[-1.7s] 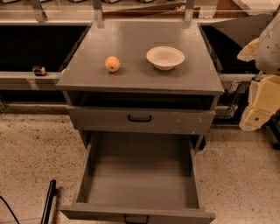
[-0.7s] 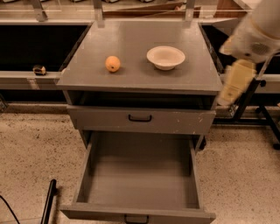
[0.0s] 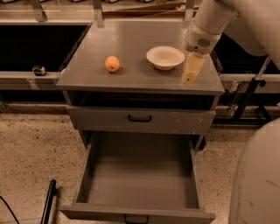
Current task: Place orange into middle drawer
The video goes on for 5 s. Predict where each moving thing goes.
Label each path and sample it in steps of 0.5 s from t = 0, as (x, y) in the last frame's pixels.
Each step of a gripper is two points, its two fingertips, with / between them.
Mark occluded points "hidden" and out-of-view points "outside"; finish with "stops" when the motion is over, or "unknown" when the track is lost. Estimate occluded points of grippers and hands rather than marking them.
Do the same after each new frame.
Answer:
robot gripper with yellow fingers: (186, 85)/(183, 46) (179, 78)/(177, 39) (171, 71)/(171, 31) (157, 56)/(161, 16) (152, 44)/(160, 8) (145, 43)/(156, 10) (137, 42)/(151, 12) (124, 46)/(144, 18) (115, 56)/(134, 27) (109, 65)/(126, 36) (104, 69)/(118, 44)

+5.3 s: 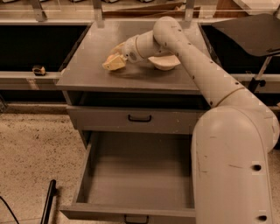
orange: (113, 62) (115, 61) (113, 55) (111, 57) (101, 67) (95, 87) (98, 105) (100, 113) (104, 124) (112, 134) (114, 137)
robot gripper with yellow fingers: (104, 66)/(110, 53) (104, 64)/(109, 54) (102, 59)/(107, 48) (100, 62)/(104, 50) (91, 72)/(92, 60) (85, 95)/(85, 82) (87, 114)/(88, 100) (89, 121)/(90, 108) (93, 131)/(94, 119) (102, 140)/(104, 128) (104, 142)/(107, 130)

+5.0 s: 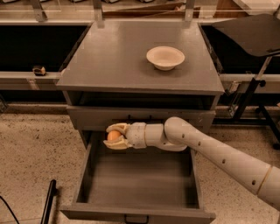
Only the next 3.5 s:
orange: (114, 137) (110, 146) (108, 160) (108, 163) (108, 167) (110, 171) (116, 177) (122, 182)
robot gripper with yellow fingers: (104, 142)/(107, 130) (101, 151)/(103, 140) (99, 165)/(101, 154) (99, 168)/(101, 157) (100, 172)/(101, 161) (100, 177)/(103, 160) (102, 188)/(109, 150) (105, 189)/(112, 150)

